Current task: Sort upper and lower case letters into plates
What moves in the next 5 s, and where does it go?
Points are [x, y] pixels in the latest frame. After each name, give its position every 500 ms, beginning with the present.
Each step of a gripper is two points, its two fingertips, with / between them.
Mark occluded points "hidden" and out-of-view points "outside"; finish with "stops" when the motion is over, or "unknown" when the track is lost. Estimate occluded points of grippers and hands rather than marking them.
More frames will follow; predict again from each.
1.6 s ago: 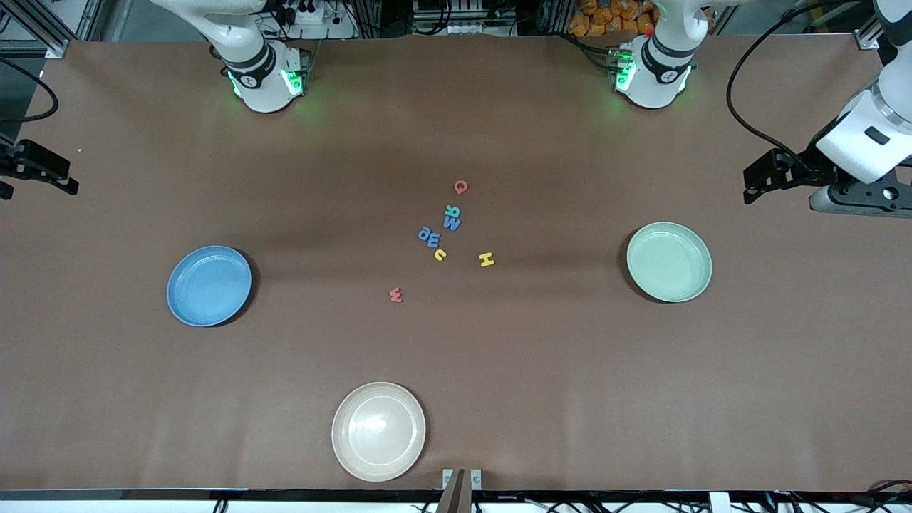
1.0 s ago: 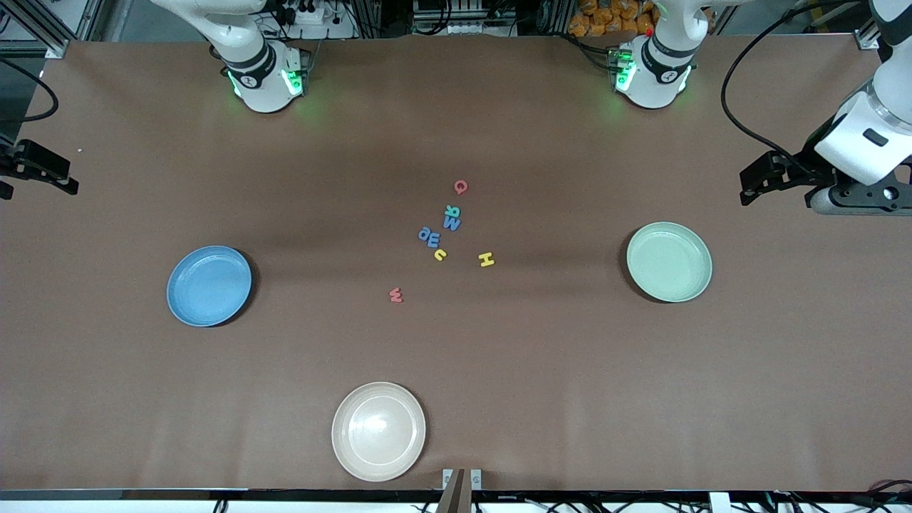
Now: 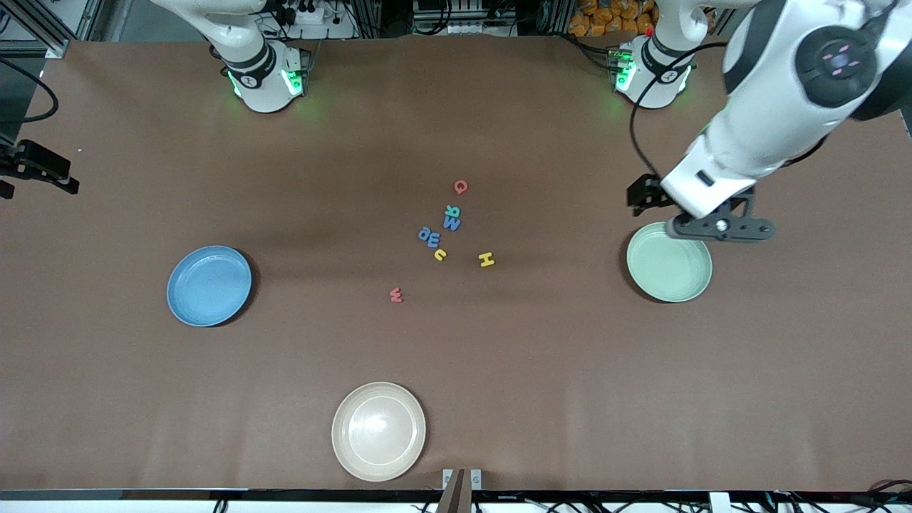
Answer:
robot's left gripper: [639, 212]/[692, 216] [543, 240]/[588, 233] [496, 263]/[534, 253] [468, 268]/[503, 258] [467, 271]/[499, 258] [474, 270]/[489, 264] [493, 277]/[508, 272] [538, 284]/[555, 282] [633, 292]/[650, 294] [640, 280]/[656, 281] [631, 280]/[665, 280]
robot's right gripper: [18, 195]/[77, 190] [37, 204]/[93, 199] [91, 232]/[142, 224] [130, 262]/[176, 253] [184, 275]/[228, 265] [226, 272]/[269, 259] [277, 273]/[319, 258] [317, 296]/[356, 282] [359, 304]/[396, 291] [371, 306]/[407, 294] [377, 300]/[412, 288]

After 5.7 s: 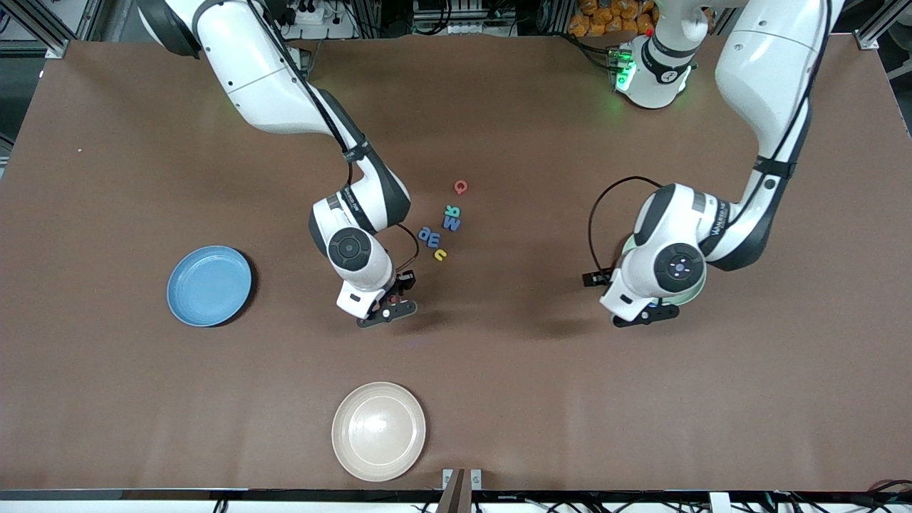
robot's left gripper: [595, 280]/[634, 273] [545, 282]/[580, 267] [497, 280]/[528, 260] [457, 262]/[487, 241] [444, 242]/[480, 232] [439, 201]/[475, 199] [444, 189]/[478, 186] [447, 189]/[479, 184] [449, 190]/[471, 187] [452, 191]/[467, 189] [455, 195]/[469, 193]
robot's right gripper: [383, 297]/[400, 291] [371, 305]/[381, 302] [283, 317]/[295, 315] [207, 301]/[218, 297] [196, 289]/[221, 279] [195, 293]/[230, 278] [194, 298]/[230, 282] stops

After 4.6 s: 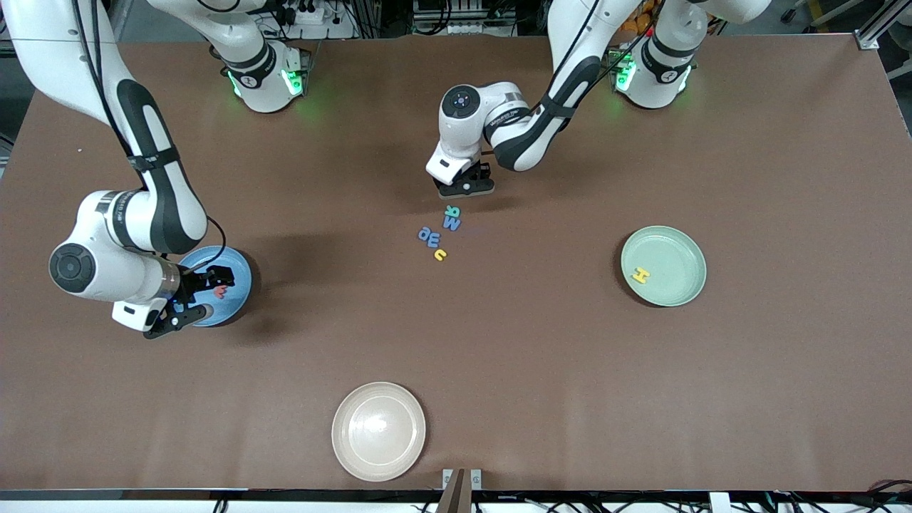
robot's left gripper: [452, 191]/[467, 189] [456, 196]/[469, 194] [468, 206]/[482, 203] [539, 240]/[554, 239] [629, 250]/[645, 252] [659, 248]/[674, 250] [646, 248]/[677, 252] [588, 247]/[619, 244] [522, 241]/[553, 234] [521, 247]/[554, 239] [523, 248]/[557, 240]
robot's right gripper: [195, 298]/[230, 282] [201, 300]/[237, 283] [208, 303]/[244, 285] [240, 310]/[275, 288] [269, 309]/[303, 284] [280, 308]/[313, 283] [318, 302]/[350, 275] [356, 290]/[384, 260] [396, 265]/[420, 236] [407, 252]/[427, 223] [410, 249]/[429, 220]

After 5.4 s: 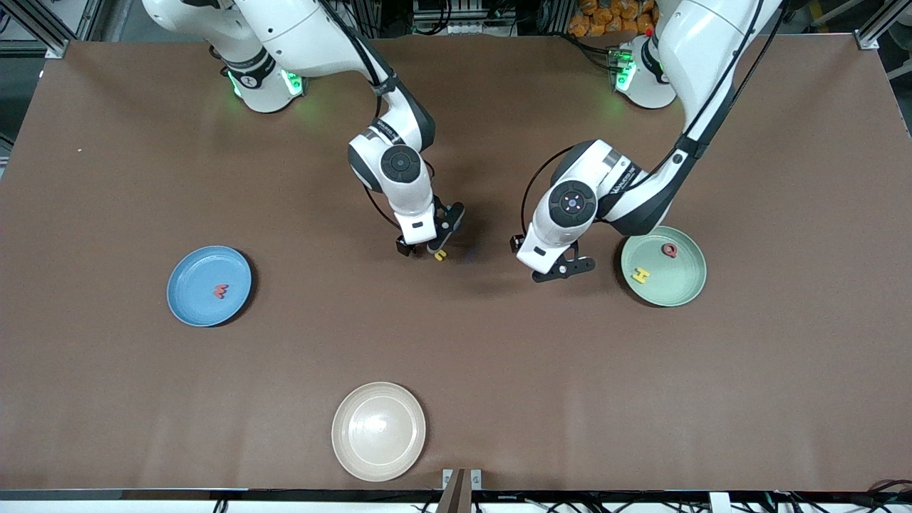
robot's left gripper: [523, 248]/[557, 240] [523, 249]/[557, 240] [524, 251]/[560, 242] [519, 250]/[555, 241] [468, 229]/[505, 221] [451, 215]/[487, 220] [436, 200]/[467, 215] [434, 209]/[465, 222] [442, 209]/[467, 217] [444, 209]/[463, 215] [447, 210]/[461, 215]
robot's right gripper: [412, 249]/[431, 221] [412, 249]/[431, 221] [421, 240]/[428, 229] [402, 256]/[411, 245] [311, 292]/[326, 284] [199, 300]/[215, 291] [163, 296]/[187, 284] [157, 300]/[196, 280] [163, 301]/[201, 280] [166, 301]/[204, 280] [172, 302]/[210, 280]

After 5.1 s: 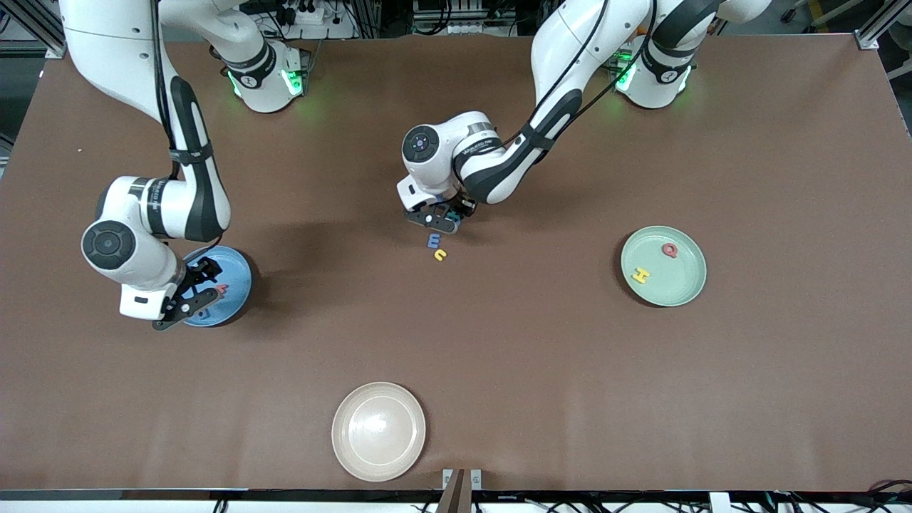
robot's left gripper: [447, 210]/[461, 215] [454, 210]/[468, 213] [489, 222]/[504, 227] [579, 247]/[594, 253] [653, 246]/[669, 251] [659, 254]/[674, 259] [634, 255]/[660, 261] [617, 248]/[653, 257] stops
robot's right gripper: [174, 302]/[211, 280] [207, 303]/[243, 282] [240, 307]/[276, 285] [253, 305]/[289, 281] [256, 303]/[293, 279] [266, 300]/[303, 276] [328, 273]/[365, 255] [380, 244]/[417, 233] [401, 234]/[436, 232] [409, 236]/[444, 238] [411, 236]/[445, 240]

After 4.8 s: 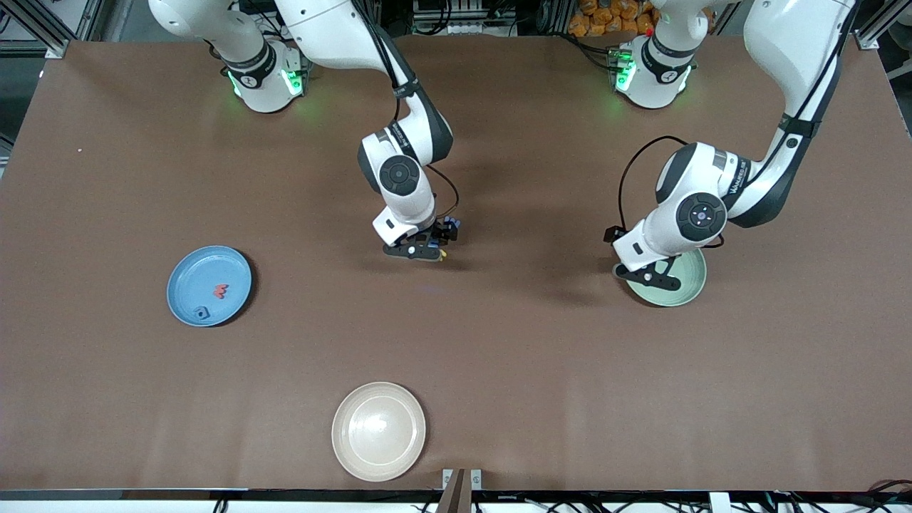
robot's left gripper: [614, 244]/[652, 253] [616, 244]/[655, 253] [616, 245]/[655, 254] [616, 245]/[655, 254] [616, 245]/[655, 254] [574, 244]/[613, 247] [514, 244]/[553, 239] [459, 216]/[494, 202] [442, 228]/[470, 206] stops
robot's right gripper: [410, 237]/[445, 240] [411, 236]/[445, 240] [424, 240]/[440, 242] [428, 243]/[438, 244] [385, 268]/[395, 267] [308, 293]/[319, 290] [220, 303]/[230, 297] [189, 293]/[206, 282] [179, 304]/[211, 281] [194, 312]/[225, 287] [194, 312]/[225, 288]

